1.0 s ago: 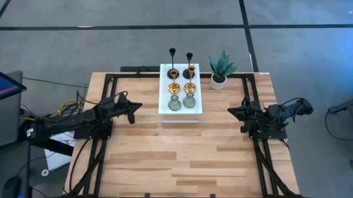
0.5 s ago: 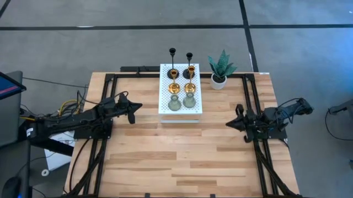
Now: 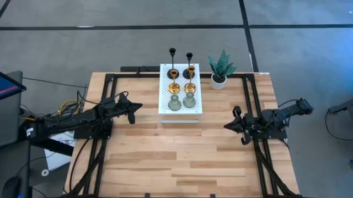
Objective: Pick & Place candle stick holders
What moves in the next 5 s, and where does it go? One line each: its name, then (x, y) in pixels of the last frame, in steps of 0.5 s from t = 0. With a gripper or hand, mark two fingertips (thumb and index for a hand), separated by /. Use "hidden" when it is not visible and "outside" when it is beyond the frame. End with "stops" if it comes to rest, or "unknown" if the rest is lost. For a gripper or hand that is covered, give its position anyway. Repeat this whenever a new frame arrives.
robot's left gripper: (143, 104)/(143, 104) (143, 104)/(143, 104) (144, 104)/(144, 105) (144, 104)/(144, 105) (145, 106)/(145, 106) (146, 119)/(146, 119) (140, 114)/(140, 115) (136, 121)/(136, 121) (141, 127)/(141, 127) stops

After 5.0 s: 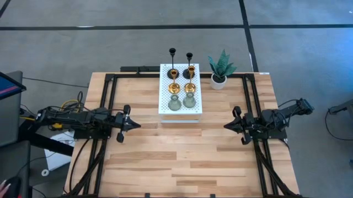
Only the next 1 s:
human hand: (12, 197)/(10, 184) (20, 195)/(16, 183) (20, 195)/(16, 183)

